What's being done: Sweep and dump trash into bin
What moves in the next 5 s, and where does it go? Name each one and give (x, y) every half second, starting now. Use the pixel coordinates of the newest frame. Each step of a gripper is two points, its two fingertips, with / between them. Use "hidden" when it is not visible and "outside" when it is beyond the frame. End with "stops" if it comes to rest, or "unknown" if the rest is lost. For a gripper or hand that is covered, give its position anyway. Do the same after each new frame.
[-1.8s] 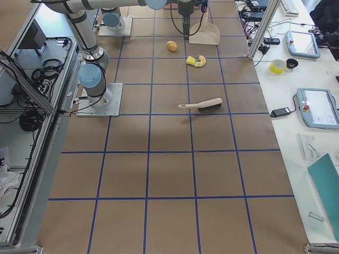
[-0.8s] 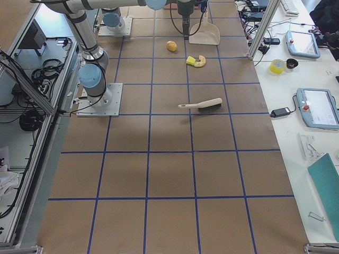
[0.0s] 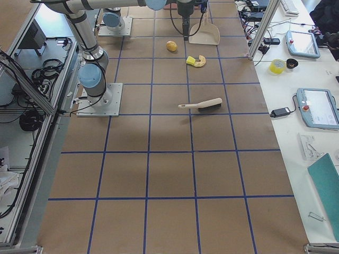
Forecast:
beige hand brush: (203, 105) (203, 105) (203, 105) (203, 105) (203, 105) (203, 105) (203, 104) (202, 101) (201, 97) (199, 86) (195, 71)
beige dustpan: (205, 32) (205, 32) (205, 32) (206, 32) (208, 32) (205, 33) (202, 35) (199, 40) stops
robot's left gripper: (199, 3)/(210, 3) (202, 11)/(212, 11) (201, 16)/(212, 16) (202, 18)/(210, 18) (206, 19)/(210, 19) (206, 16)/(210, 16) (204, 18)/(208, 18) (200, 23)/(204, 23) stops
robot's right gripper: (187, 29)/(186, 40) (187, 30)/(186, 41) (188, 44)/(189, 55) (180, 78)/(186, 90) (181, 96)/(189, 107) (182, 101)/(189, 112) (181, 103)/(187, 113) (181, 106)/(183, 111) (181, 105)/(183, 109) (179, 87)/(180, 91) (175, 65)/(174, 68)

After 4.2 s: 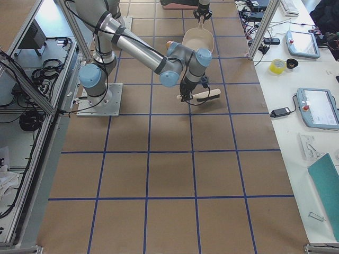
beige hand brush: (201, 95) (197, 80) (195, 66) (197, 57) (199, 48) (200, 47) (200, 47) (198, 47) (195, 47) (189, 50) (182, 54)
beige dustpan: (199, 40) (199, 40) (199, 40) (199, 40) (199, 40) (199, 40) (199, 40) (199, 40) (199, 39) (198, 36) (197, 32)
yellow sponge: hidden hidden (191, 59) (191, 55) (191, 51) (191, 50) (192, 49) hidden hidden hidden hidden
curved bread piece: hidden hidden (201, 59) (202, 51) (204, 43) (204, 41) (204, 41) (204, 41) (204, 41) (203, 38) (202, 35)
robot's right gripper: (181, 99)/(182, 103) (178, 78)/(178, 81) (173, 60)/(172, 63) (175, 52)/(174, 56) (180, 41)/(179, 44) (181, 38)/(180, 41) (182, 37)/(181, 40) (175, 45)/(175, 48) (177, 37)/(177, 40) (178, 42)/(177, 45) (167, 43)/(166, 46)

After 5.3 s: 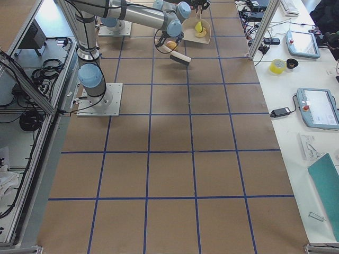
beige hand brush: (177, 56) (176, 51) (174, 46) (176, 46) (178, 46) (180, 47) (191, 67) (202, 88) (208, 102) (208, 105) (208, 106)
beige dustpan: (197, 30) (185, 31) (174, 33) (176, 32) (178, 30) (179, 29) hidden hidden hidden hidden hidden
yellow sponge: (199, 27) (187, 29) (176, 32) hidden hidden hidden hidden hidden hidden hidden hidden
curved bread piece: (201, 33) (190, 34) (180, 36) (181, 35) (183, 33) (184, 32) hidden hidden hidden hidden hidden
robot's left gripper: (196, 12)/(200, 13) (183, 13)/(187, 13) (173, 18)/(177, 18) (173, 18)/(177, 18) (175, 17)/(179, 17) (178, 14)/(182, 15) (185, 1)/(190, 1) outside outside outside outside
robot's right gripper: (157, 44)/(156, 46) (152, 40)/(151, 42) (156, 39)/(155, 42) (159, 35)/(159, 38) (158, 35)/(157, 38) (161, 38)/(160, 40) (176, 56)/(175, 59) (186, 82)/(186, 85) (185, 100)/(185, 103) (187, 103)/(187, 106) (188, 104)/(188, 107)

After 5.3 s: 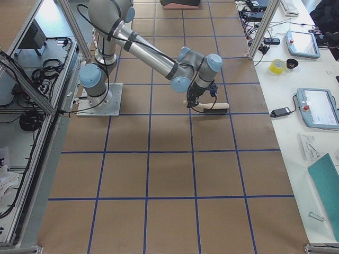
beige dustpan: hidden hidden hidden hidden hidden hidden (206, 19) (206, 22) (206, 25) (206, 29) (206, 29)
robot's left gripper: outside outside outside outside outside outside (205, 6)/(209, 6) (205, 12)/(209, 12) (205, 15)/(208, 15) stops
robot's right gripper: (187, 104)/(188, 108) (187, 102)/(188, 110) (189, 95)/(190, 107) (188, 69)/(190, 81) (187, 35)/(186, 45) (186, 30)/(185, 39) (191, 27)/(190, 37) stops

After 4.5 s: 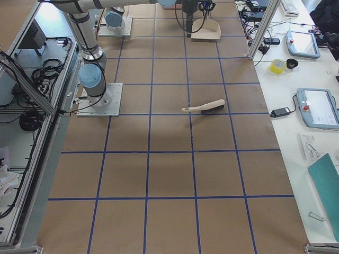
robot's left gripper: (204, 16)/(208, 16) (204, 17)/(208, 17) (205, 16)/(208, 16) (205, 16)/(208, 16) (204, 16)/(209, 15) (205, 9)/(212, 9) outside outside outside outside outside

